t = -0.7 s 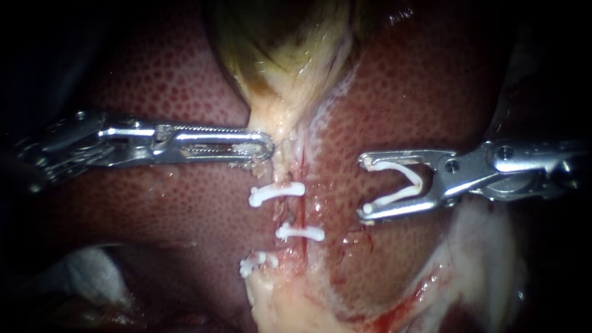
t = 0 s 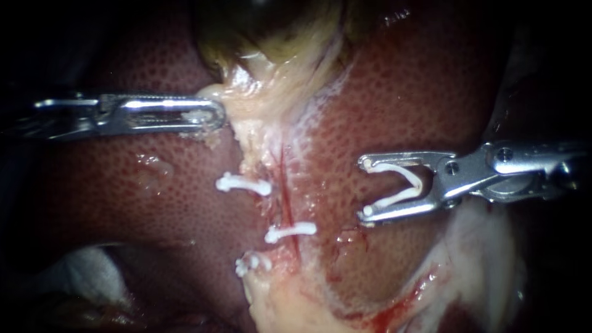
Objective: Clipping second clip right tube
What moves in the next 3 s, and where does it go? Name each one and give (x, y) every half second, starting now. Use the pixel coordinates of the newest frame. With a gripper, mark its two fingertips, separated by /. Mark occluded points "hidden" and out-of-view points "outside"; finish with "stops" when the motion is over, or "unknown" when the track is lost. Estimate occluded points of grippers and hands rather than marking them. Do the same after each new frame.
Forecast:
white surgical clip: (393, 187) (369, 194) (326, 206) (292, 222) (282, 231) (279, 228) (278, 223)
left gripper: (224, 110)/(224, 119) (214, 109)/(214, 119) (210, 113)/(210, 122) (211, 115)/(211, 125) (213, 117)/(213, 126) stops
right gripper: (361, 161)/(361, 220) (337, 169)/(336, 226) (301, 184)/(297, 235) (270, 206)/(266, 248) (258, 217)/(256, 255) (254, 219)/(252, 246) (252, 219)/(249, 232)

